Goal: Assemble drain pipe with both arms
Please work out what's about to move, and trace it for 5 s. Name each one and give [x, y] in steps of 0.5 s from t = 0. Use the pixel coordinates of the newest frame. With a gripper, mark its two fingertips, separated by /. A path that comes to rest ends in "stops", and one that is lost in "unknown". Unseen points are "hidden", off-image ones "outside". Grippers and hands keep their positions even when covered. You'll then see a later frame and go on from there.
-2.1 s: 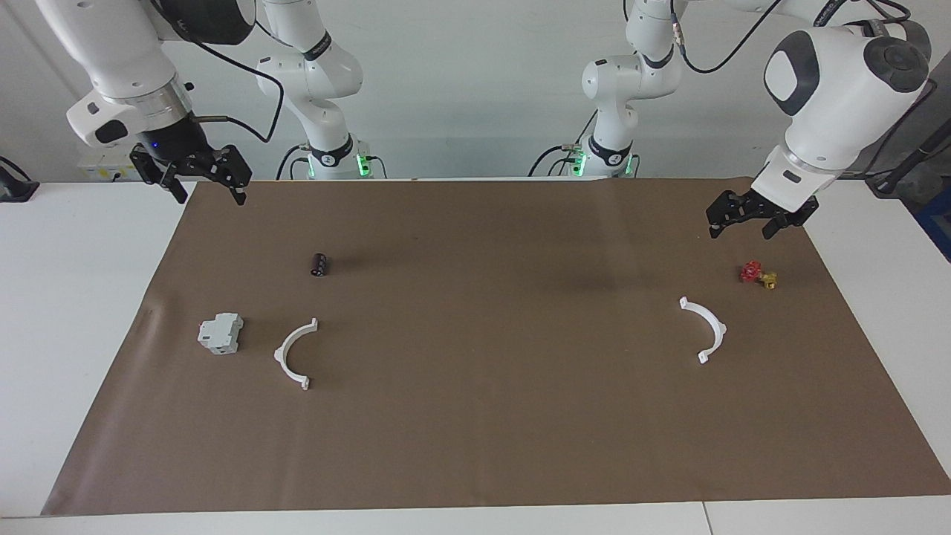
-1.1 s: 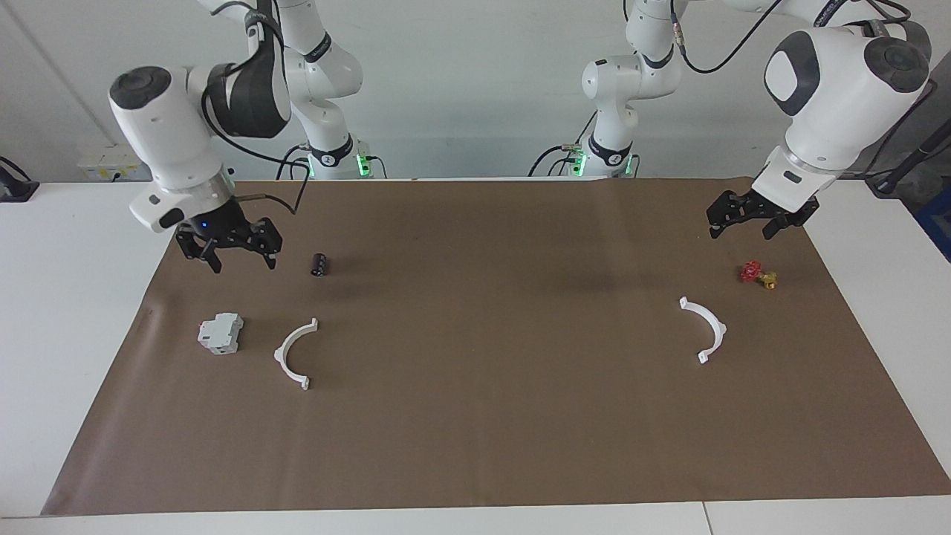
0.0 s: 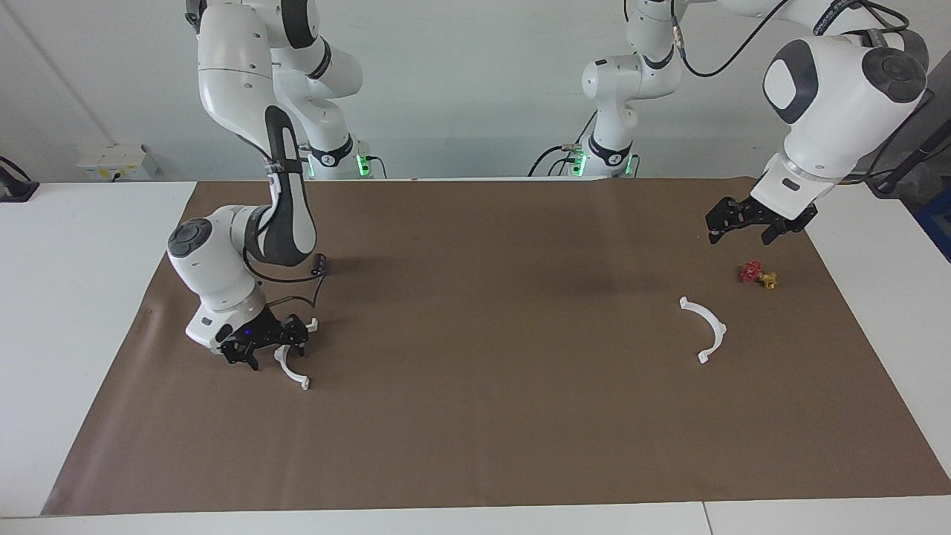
white half-ring pipe clamp: [294, 352] [296, 351] [301, 348] [381, 333] [448, 321] [475, 317] stops
robot's left gripper: [717, 240]/[766, 240] [717, 240]/[766, 240] [717, 239]/[767, 239] [719, 238]/[769, 238] [721, 236]/[772, 236] [722, 236]/[772, 236] [722, 236]/[772, 236] [722, 236]/[772, 236] [723, 239]/[773, 239] [733, 265]/[780, 263] [739, 295]/[783, 291]
robot's right gripper: [257, 367]/[299, 354] [269, 365]/[294, 357] [284, 361]/[293, 358] [359, 347]/[368, 345] [444, 327]/[452, 325] [459, 327]/[467, 325] [459, 329]/[467, 327] [460, 327]/[473, 324] [435, 329]/[477, 321] [326, 311]/[374, 313] [233, 264]/[283, 268]

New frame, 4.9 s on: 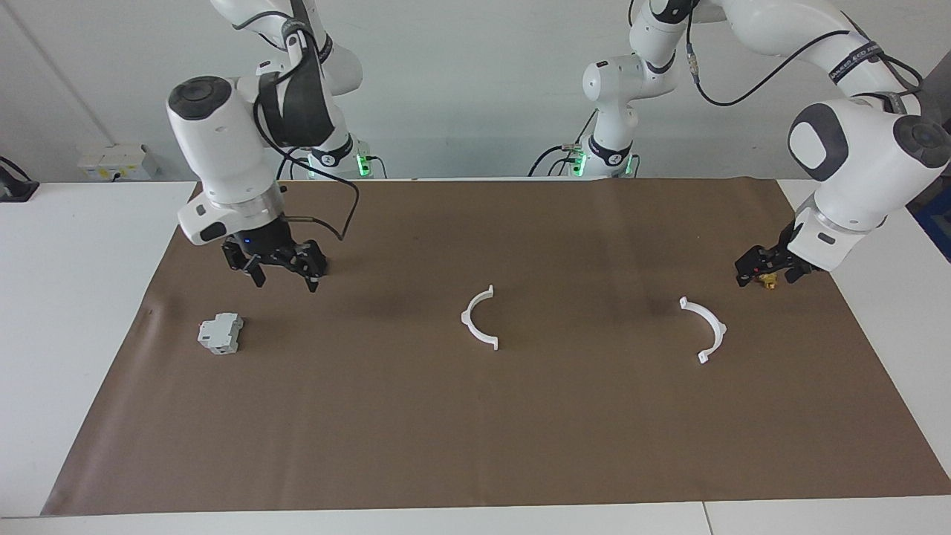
white half-ring pipe clamp: [706, 328] [706, 328] [706, 328] [706, 328] [706, 328] [706, 328] [706, 328] [706, 328] [706, 329] [701, 336] [659, 336]
robot's left gripper: [741, 290]/[786, 287] [724, 321]/[766, 318] [709, 330]/[748, 325] [705, 329]/[742, 322] [701, 330]/[735, 321] [703, 331]/[732, 323] [706, 331]/[734, 325] [708, 336]/[737, 331] [708, 338]/[734, 334] [716, 338]/[724, 336] [674, 336]/[682, 335]
robot's right gripper: [243, 272]/[292, 276] [195, 209]/[248, 210] stops

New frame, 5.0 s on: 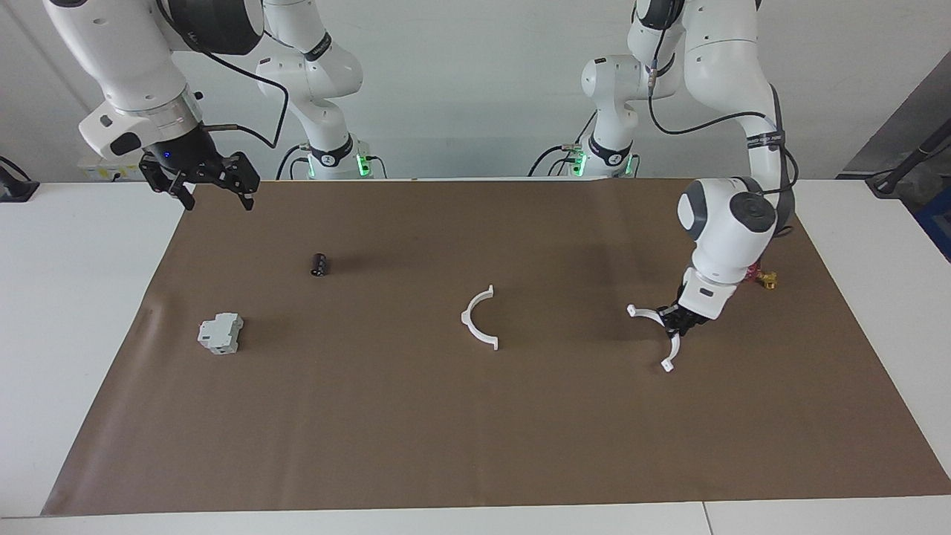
white half-ring pipe clamp: [658, 336] [601, 327] [561, 324] [543, 324] [524, 319] [519, 318] stops
robot's left gripper: [673, 336]/[681, 335] [616, 329]/[625, 328] [571, 327]/[581, 328] [554, 329]/[564, 329] [533, 323]/[541, 323] [528, 321]/[537, 321] [528, 322]/[537, 322] [522, 321]/[531, 321] [519, 320]/[528, 320] [517, 321]/[530, 321] [507, 319]/[540, 320]

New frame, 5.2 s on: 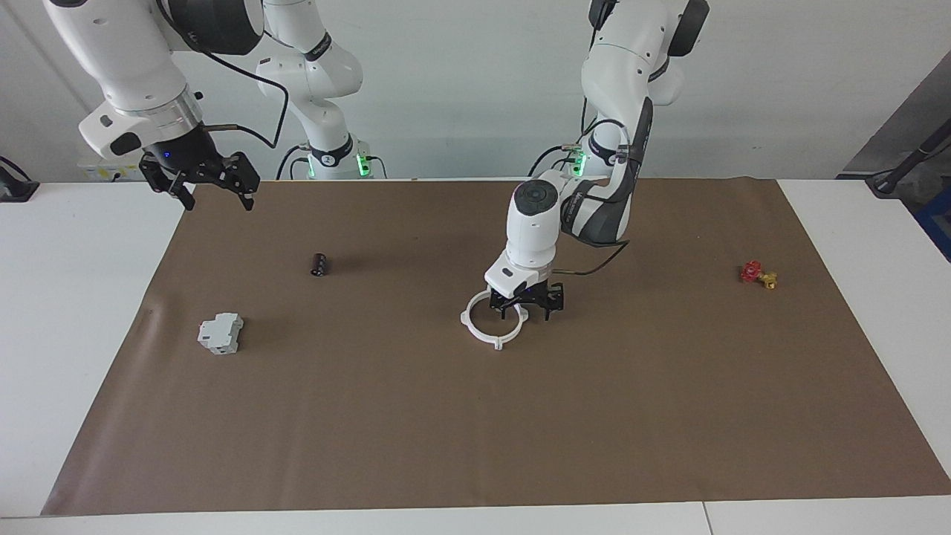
robot's left gripper: [505, 318]/[543, 319] [538, 316]/[580, 314] [605, 306]/[650, 305] [674, 289]/[722, 285] [733, 261]/[782, 262] [740, 248]/[790, 250] [714, 222]/[764, 223] [722, 193]/[772, 194] [722, 197]/[772, 197] [724, 196]/[773, 196] [702, 194]/[752, 196]

